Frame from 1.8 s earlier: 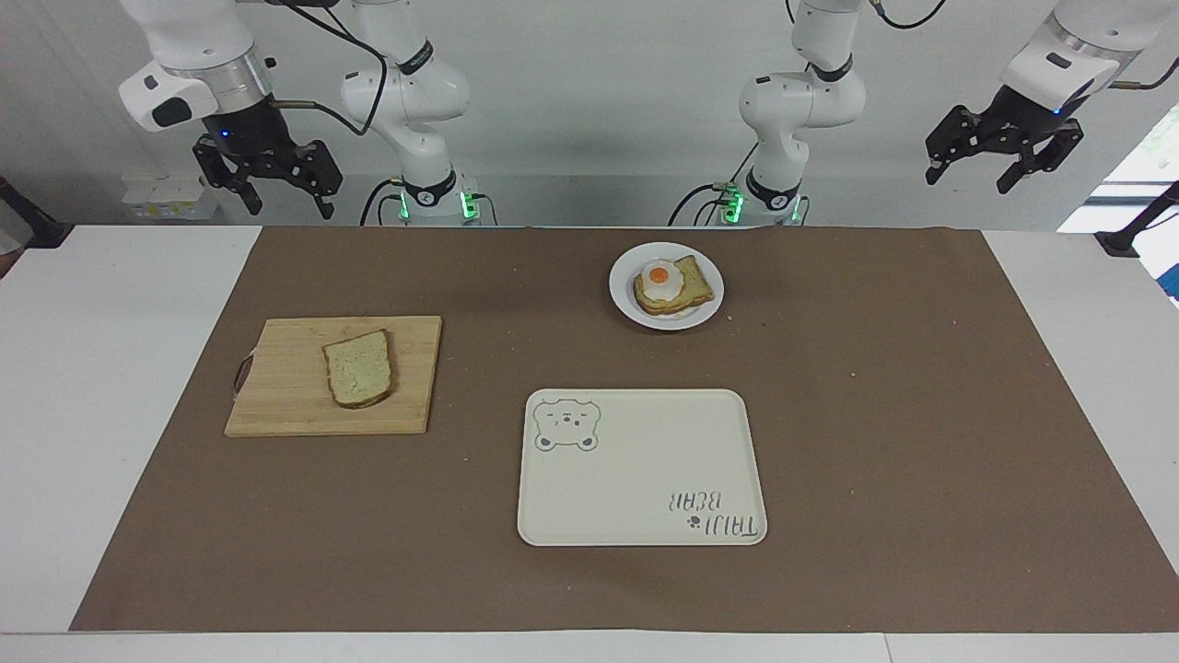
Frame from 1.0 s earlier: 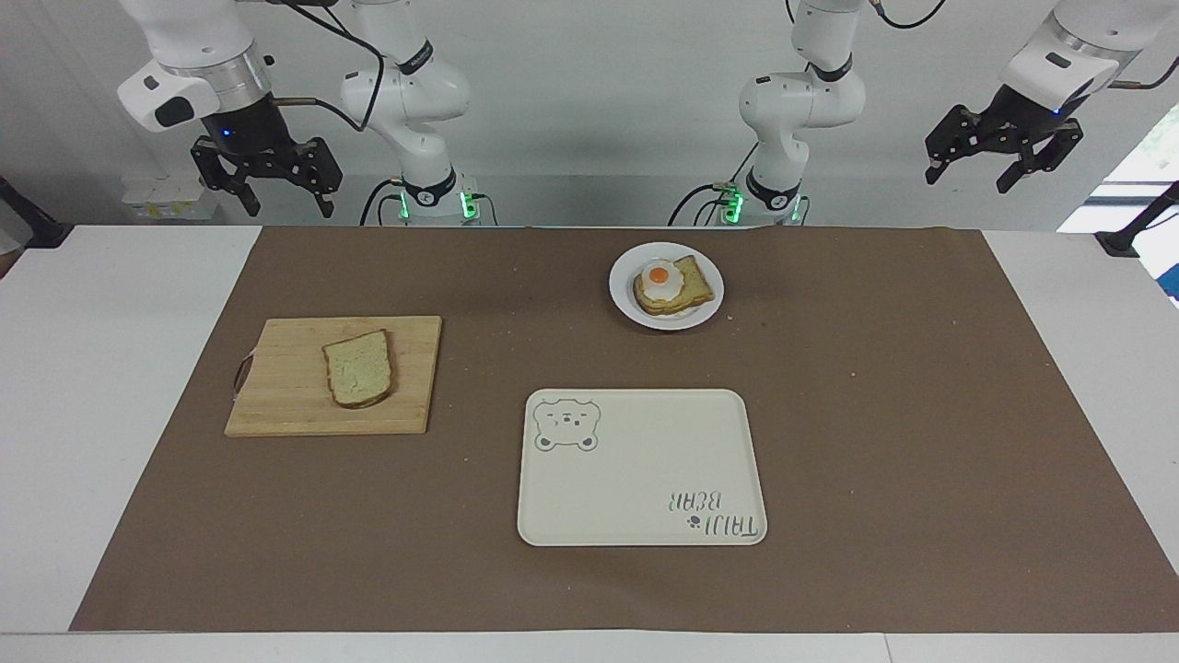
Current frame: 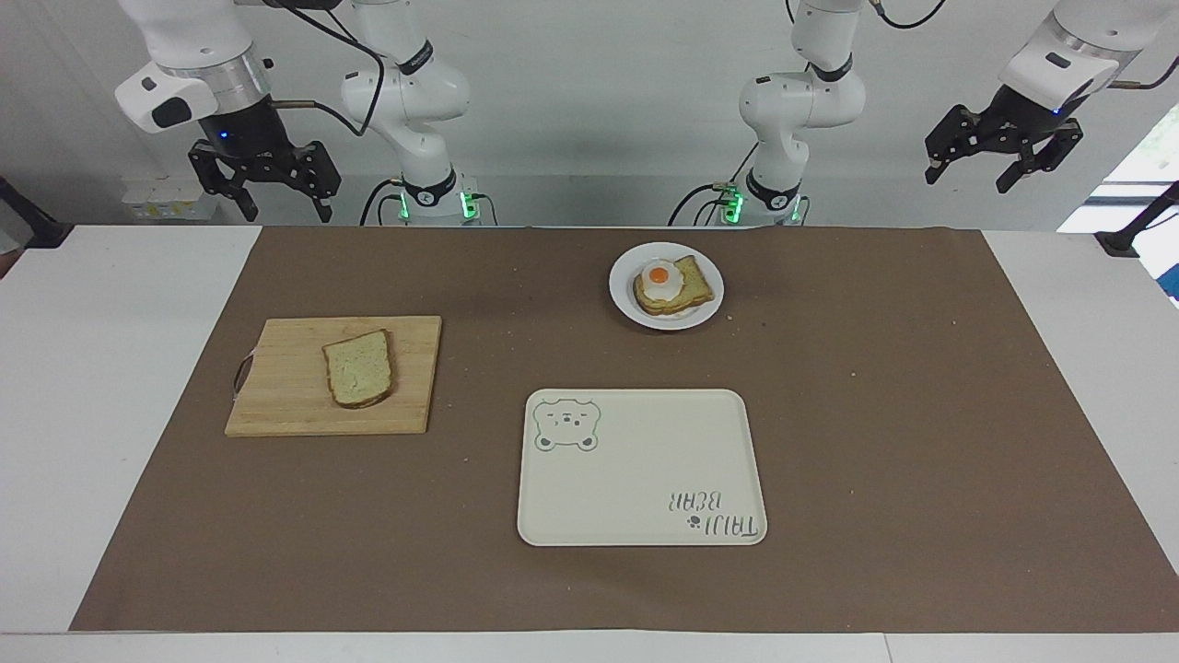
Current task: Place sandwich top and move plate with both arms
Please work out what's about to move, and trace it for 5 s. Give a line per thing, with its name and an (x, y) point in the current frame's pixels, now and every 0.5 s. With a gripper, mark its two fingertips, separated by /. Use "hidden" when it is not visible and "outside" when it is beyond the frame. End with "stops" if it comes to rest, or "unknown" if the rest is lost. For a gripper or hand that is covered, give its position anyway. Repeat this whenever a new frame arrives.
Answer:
robot's right gripper: (255, 216)/(324, 217) (255, 218)/(325, 219) (252, 220)/(320, 221) (252, 220)/(321, 222) (252, 220)/(321, 222) (252, 220)/(321, 222) (252, 220)/(321, 222) (252, 220)/(321, 222) (245, 228)/(314, 230) (239, 250)/(309, 248) (230, 319)/(297, 311)

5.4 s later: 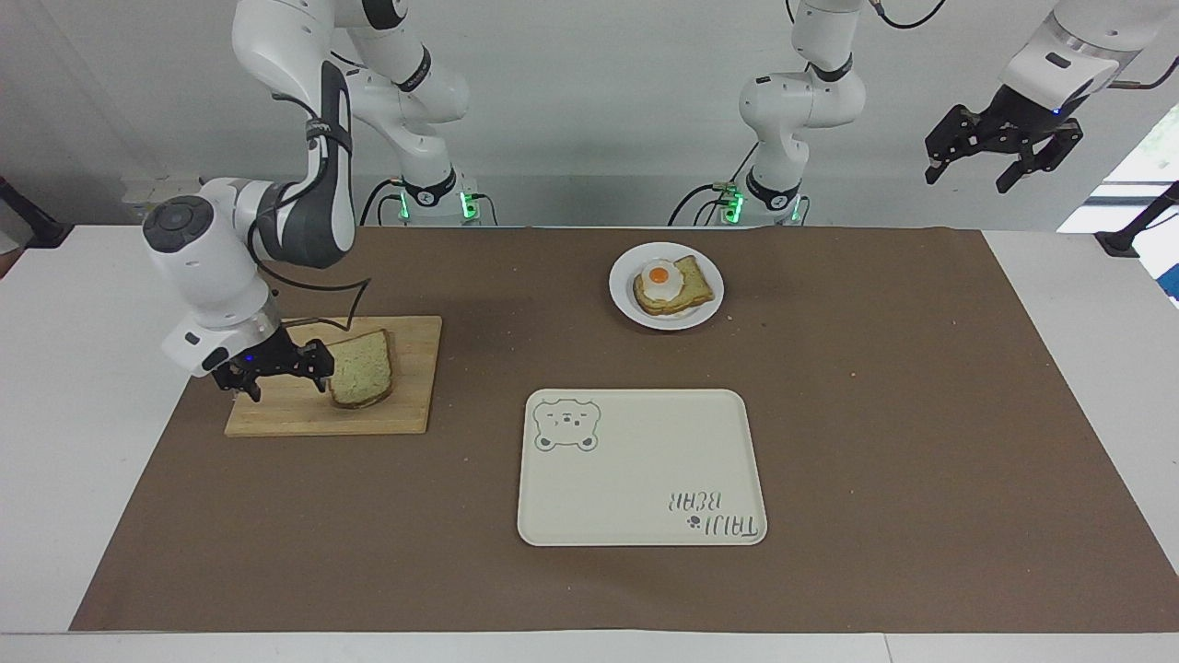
plain bread slice: (359, 368) (359, 368) (359, 368) (359, 368) (361, 368) (372, 363) (402, 343) (440, 304) (494, 279) (579, 285) (641, 281)
robot's right gripper: (258, 395)/(319, 386) (270, 397)/(326, 387) (293, 386)/(343, 375) (320, 377)/(347, 370) (331, 373)/(337, 371) (342, 362)/(345, 361) (369, 337)/(372, 336) (406, 299)/(409, 298) (461, 278)/(464, 277) (551, 278)/(554, 277) (619, 269)/(622, 268)

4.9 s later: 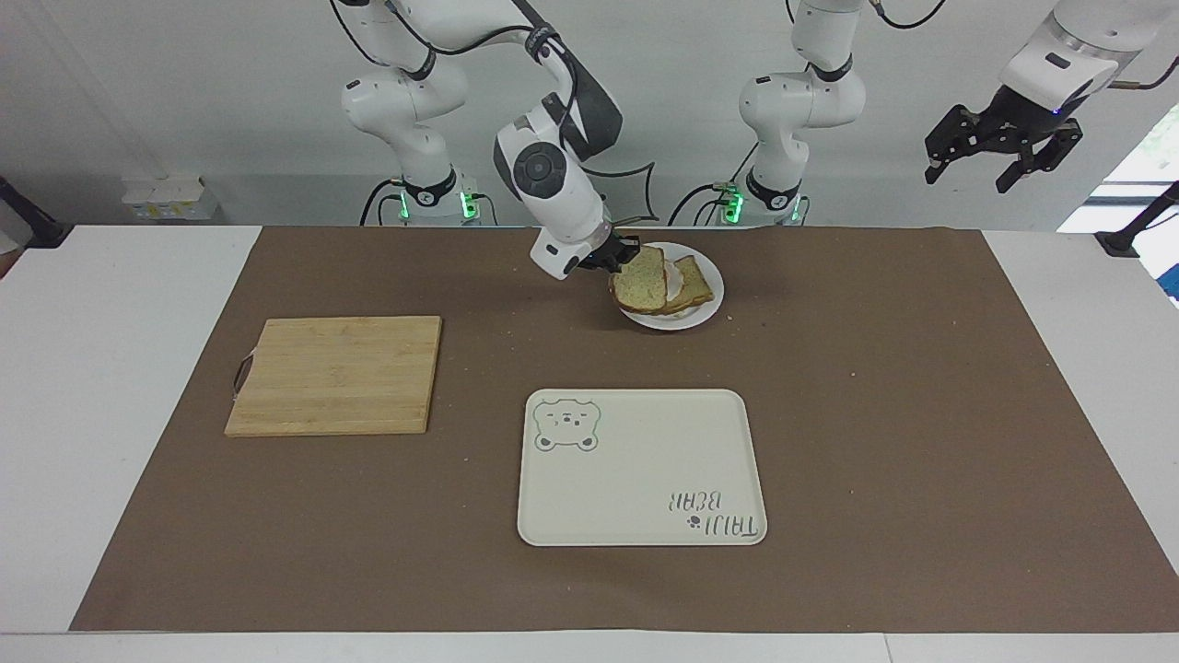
robot's left gripper: (933, 179)/(999, 186) (933, 179)/(999, 186) (933, 179)/(999, 186) (933, 179)/(999, 186) (933, 179)/(999, 186) (933, 179)/(999, 186) (933, 179)/(999, 186) (933, 179)/(999, 186) (909, 181)/(975, 194) (862, 235)/(913, 254) (810, 274)/(842, 292)
robot's right gripper: (613, 269)/(616, 269) (633, 281)/(636, 280) (601, 299)/(630, 293) (555, 328)/(602, 320) (470, 368)/(519, 360) (397, 382)/(450, 380) (326, 338)/(390, 339) (255, 255)/(321, 262) (227, 220)/(291, 230) (262, 220)/(326, 228) (266, 217)/(330, 224)

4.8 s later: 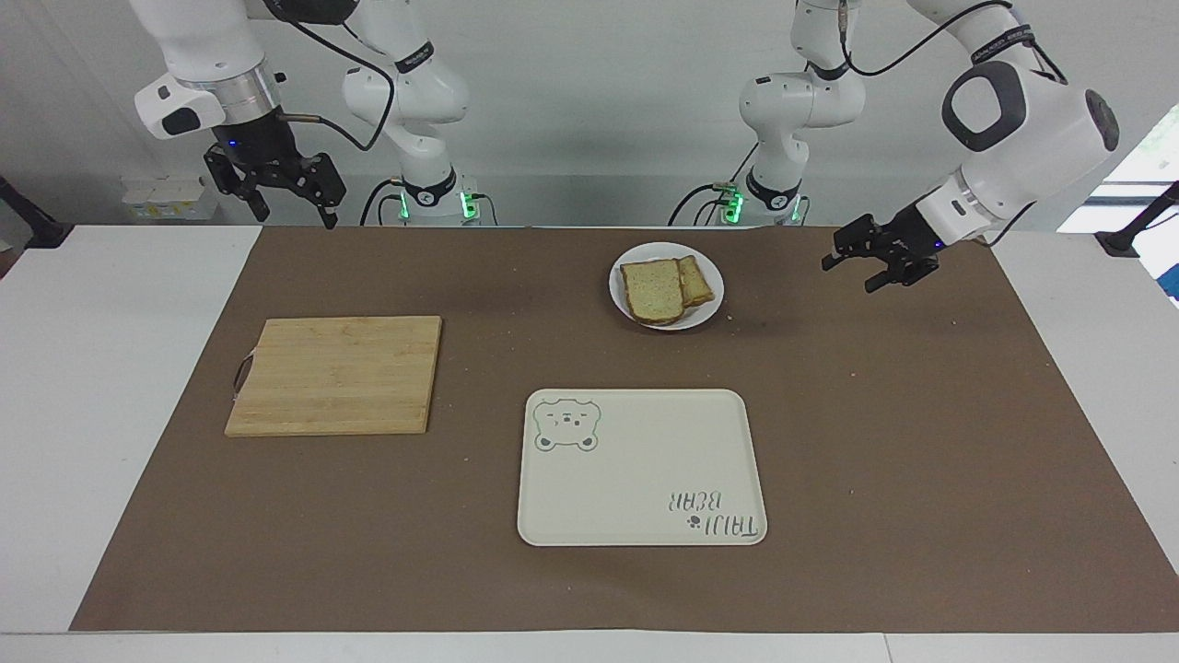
plain bread slice: (654, 291) (654, 291) (654, 291) (654, 291) (654, 291) (654, 291) (651, 291) (644, 293) (654, 306) (664, 342) (659, 412)
white plate with egg toast: (667, 285) (667, 285) (667, 285) (667, 285) (667, 285) (667, 285) (664, 285) (659, 284) (669, 295) (677, 330) (670, 396)
robot's left gripper: (828, 266)/(869, 287) (781, 284)/(798, 298) (758, 284)/(769, 297) (740, 285)/(749, 295) (720, 285)/(731, 294) (709, 286)/(719, 296) (710, 289)/(714, 293) (705, 286)/(707, 287) (719, 290)/(720, 291) (733, 324)/(734, 325) (729, 377)/(730, 378)

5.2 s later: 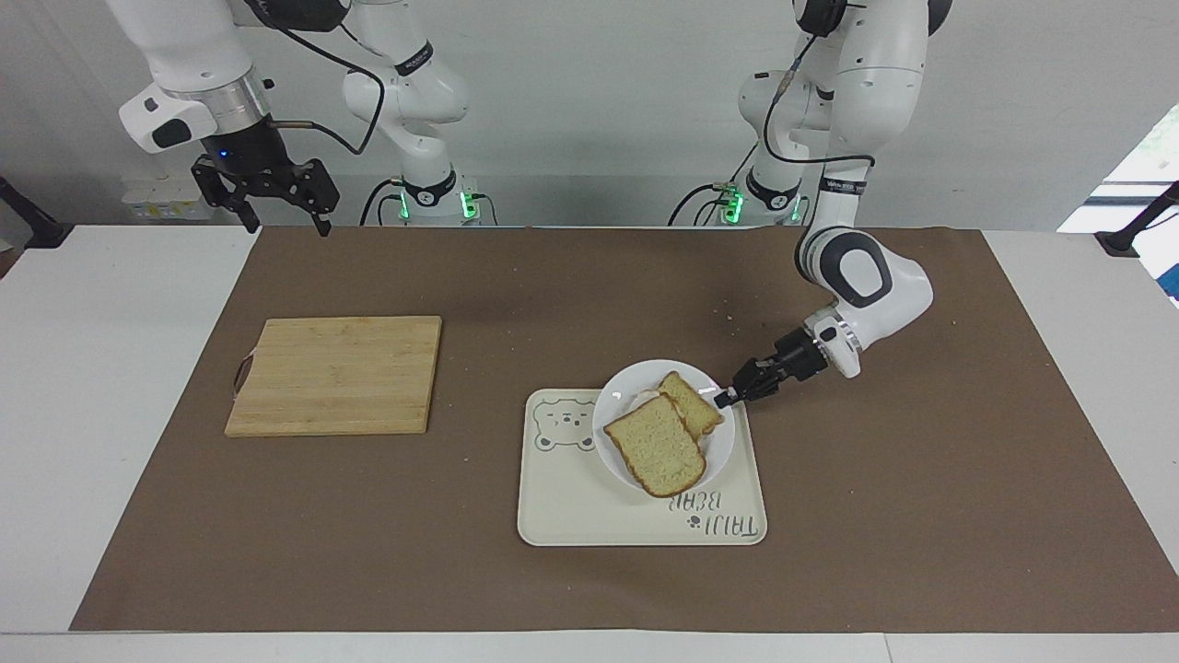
plain bread slice: (656, 446) (657, 477) stops
white plate with egg toast: (665, 427) (665, 459) stops
robot's left gripper: (720, 407)/(720, 408) (718, 433)/(719, 434) (718, 426)/(727, 432) (732, 413)/(760, 425) (805, 383)/(849, 397) (916, 287)/(982, 301) (943, 216)/(1015, 229) (942, 201)/(1013, 215) (935, 187)/(1005, 200) stops

